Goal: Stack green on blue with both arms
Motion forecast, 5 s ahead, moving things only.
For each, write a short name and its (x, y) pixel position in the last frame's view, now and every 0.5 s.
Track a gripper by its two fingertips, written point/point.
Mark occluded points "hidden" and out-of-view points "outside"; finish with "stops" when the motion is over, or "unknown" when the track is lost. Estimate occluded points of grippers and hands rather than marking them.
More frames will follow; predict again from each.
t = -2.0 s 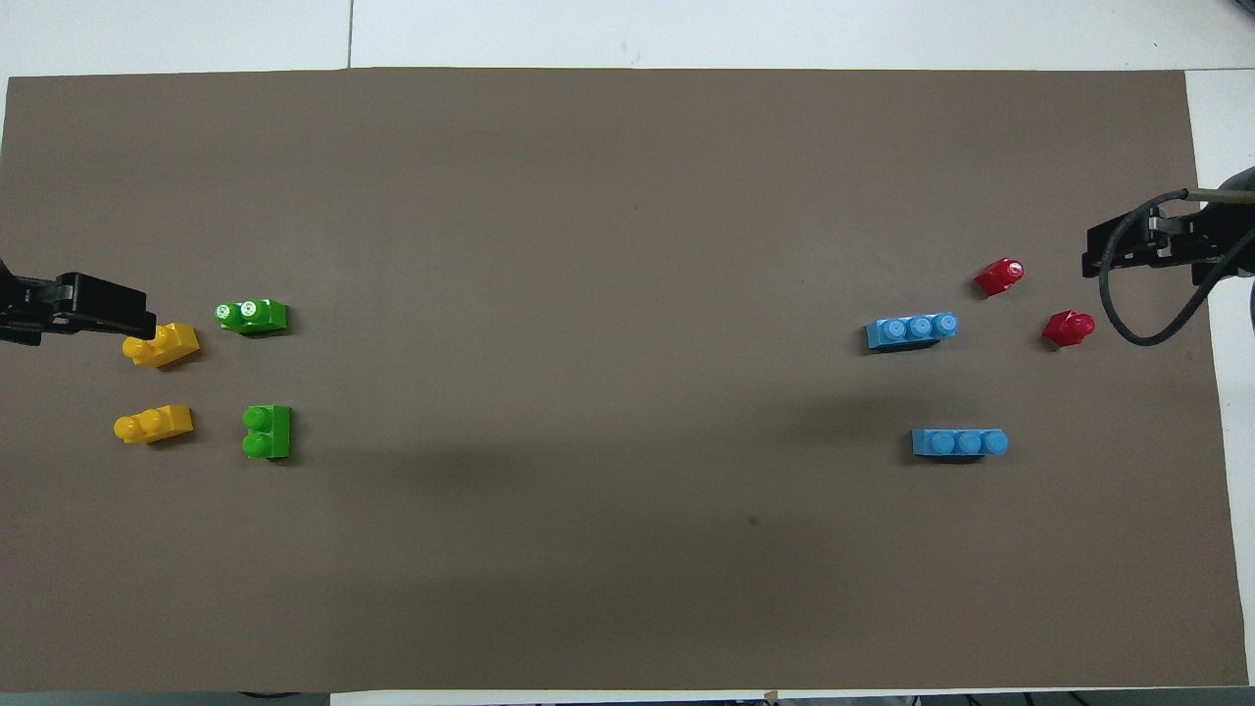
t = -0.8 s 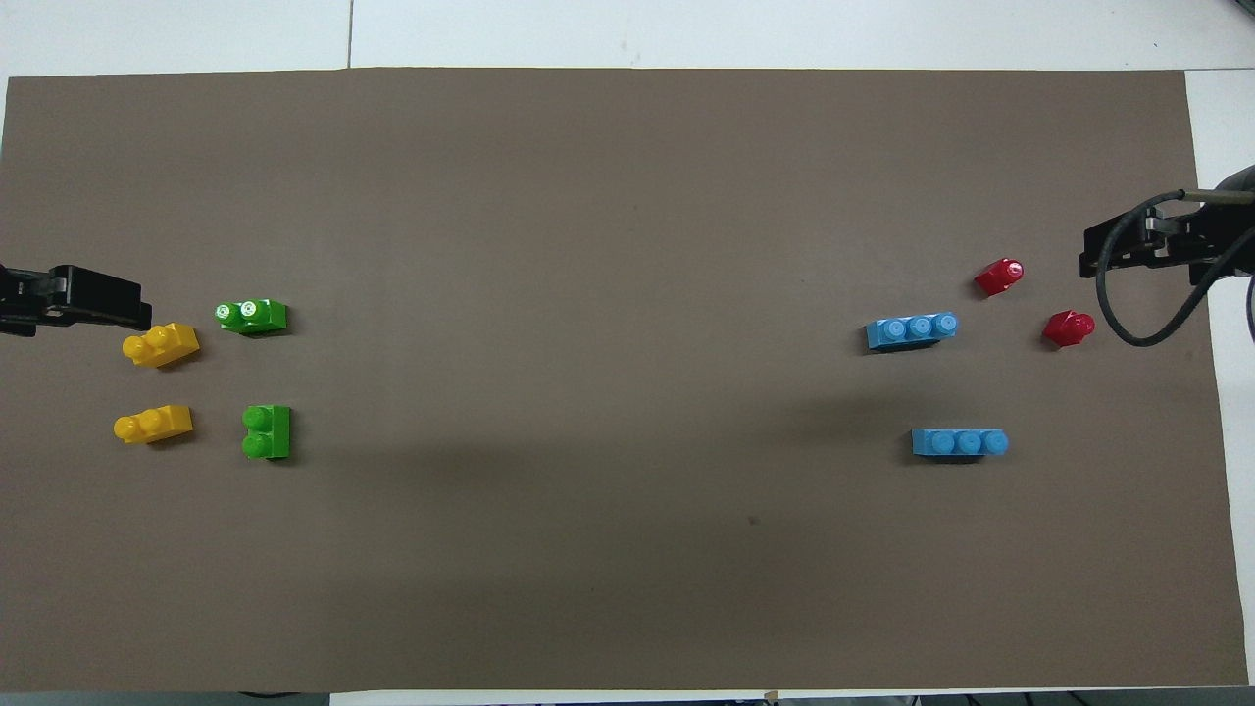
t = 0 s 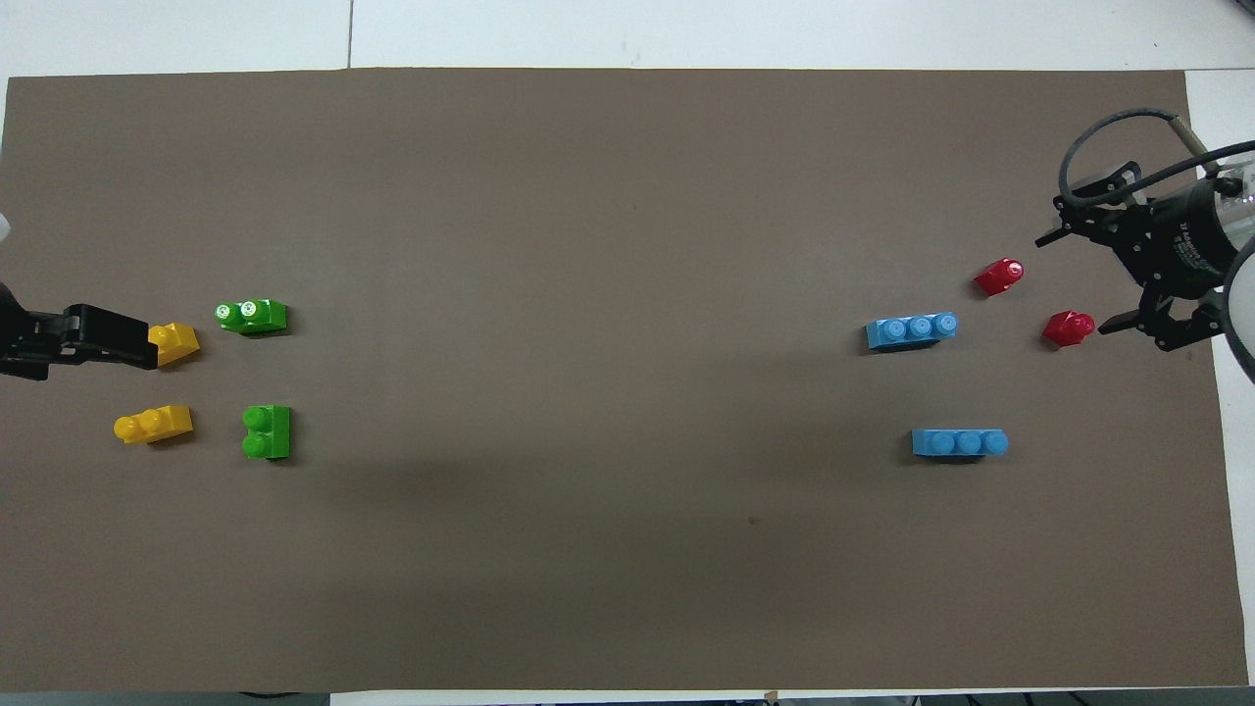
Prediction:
green two-stud brick: (267, 431) (267, 431) (267, 431) (267, 431) (267, 431) (267, 431) (267, 431) (267, 431) (265, 425) (262, 407) (259, 389)
blue three-stud brick: (912, 331) (912, 331) (912, 331) (912, 331) (912, 331) (912, 331) (912, 331) (912, 333) (890, 335) (828, 330) (765, 324)
robot's left gripper: (145, 359)/(42, 371) (183, 393)/(89, 404) (224, 423)/(139, 434) (252, 424)/(173, 435) (271, 419)/(196, 430) (288, 417)/(218, 427) (296, 417)/(227, 427) (294, 421)/(237, 429) (283, 423)/(253, 428) (279, 419)/(253, 423) (259, 379)/(233, 386)
robot's right gripper: (1099, 322)/(1043, 241) (1056, 346)/(1026, 260) (1017, 354)/(994, 276) (992, 351)/(972, 279) (966, 354)/(949, 284) (955, 359)/(938, 292) (943, 353)/(930, 298) (935, 343)/(928, 313) (933, 341)/(926, 317) (894, 309)/(888, 282) (797, 329)/(791, 302)

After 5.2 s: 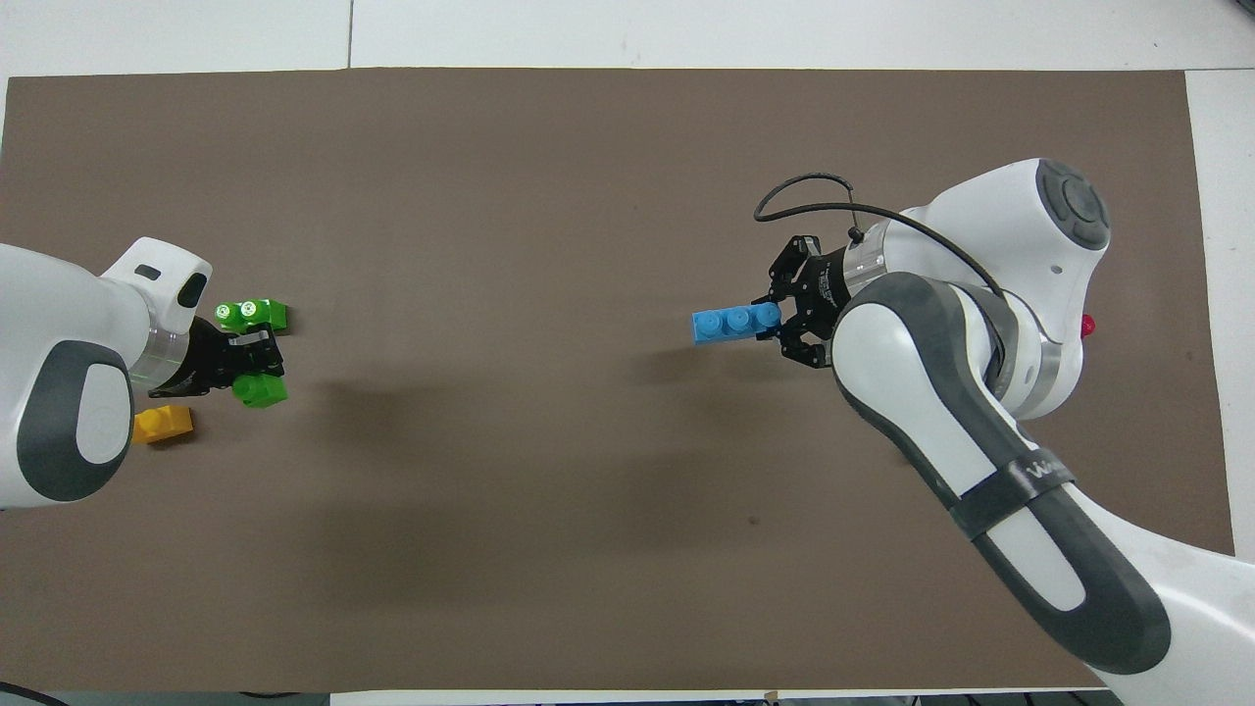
green two-stud brick: (257, 380) (266, 372) (280, 367) (288, 341) (314, 319) (398, 319) (511, 351) (586, 366) (595, 363) stops
blue three-stud brick: (735, 322) (668, 331) (630, 351) (612, 366) stops
robot's left gripper: (272, 365)/(246, 376) (280, 352)/(257, 371) (289, 342)/(272, 366) (291, 320)/(282, 348) (329, 295)/(327, 324) (471, 319)/(473, 347) (544, 350)/(550, 377) (581, 356)/(587, 382) (588, 348)/(594, 374) (591, 359)/(596, 385) (593, 358)/(598, 383)
robot's right gripper: (763, 333)/(759, 306) (692, 343)/(691, 315) (656, 365)/(655, 338) (633, 379)/(632, 353) (638, 384)/(638, 358) stops

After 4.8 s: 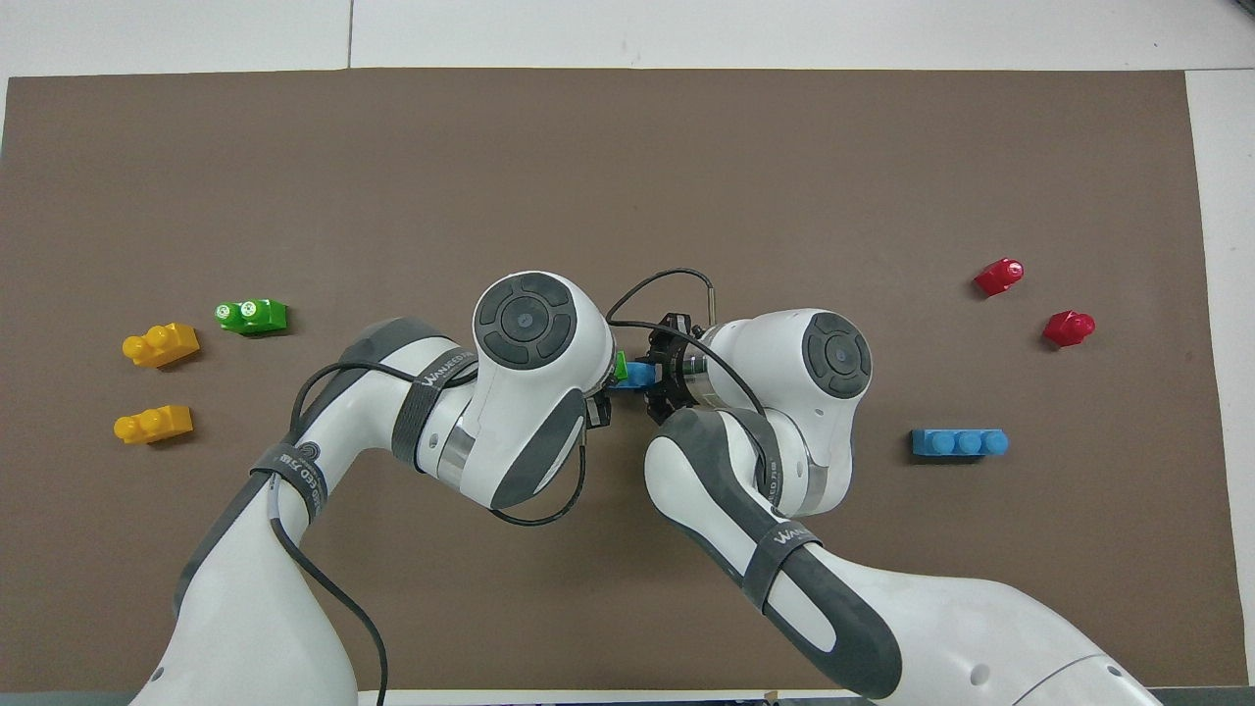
robot's left gripper: (593, 358)/(598, 384) (594, 358)/(598, 384) (595, 360)/(598, 386) (597, 360)/(598, 386) (591, 353)/(594, 403) (532, 307)/(543, 380) (422, 296)/(421, 378) (241, 321)/(199, 409) (191, 339)/(112, 403) (155, 341)/(57, 383) (164, 324)/(63, 350)
robot's right gripper: (640, 386)/(641, 361) (640, 386)/(641, 361) (640, 387)/(640, 362) (640, 387)/(640, 362) (644, 392)/(644, 352) (649, 391)/(654, 323) (703, 361)/(712, 289) (832, 332)/(824, 248) (971, 309)/(919, 234) (1101, 306)/(1010, 274) (1146, 302)/(1046, 294)

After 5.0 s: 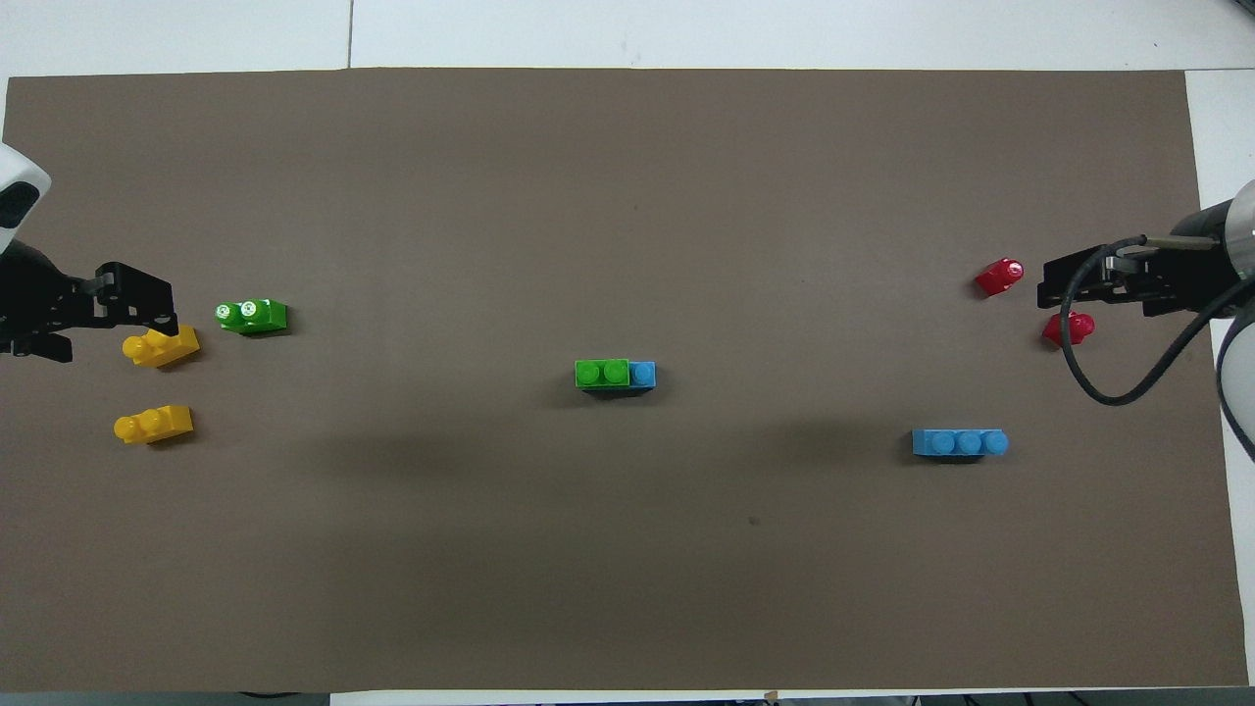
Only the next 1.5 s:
robot's left gripper: (165, 323)/(64, 348) (172, 302)/(75, 325) (177, 313)/(79, 322) (182, 310)/(84, 318)

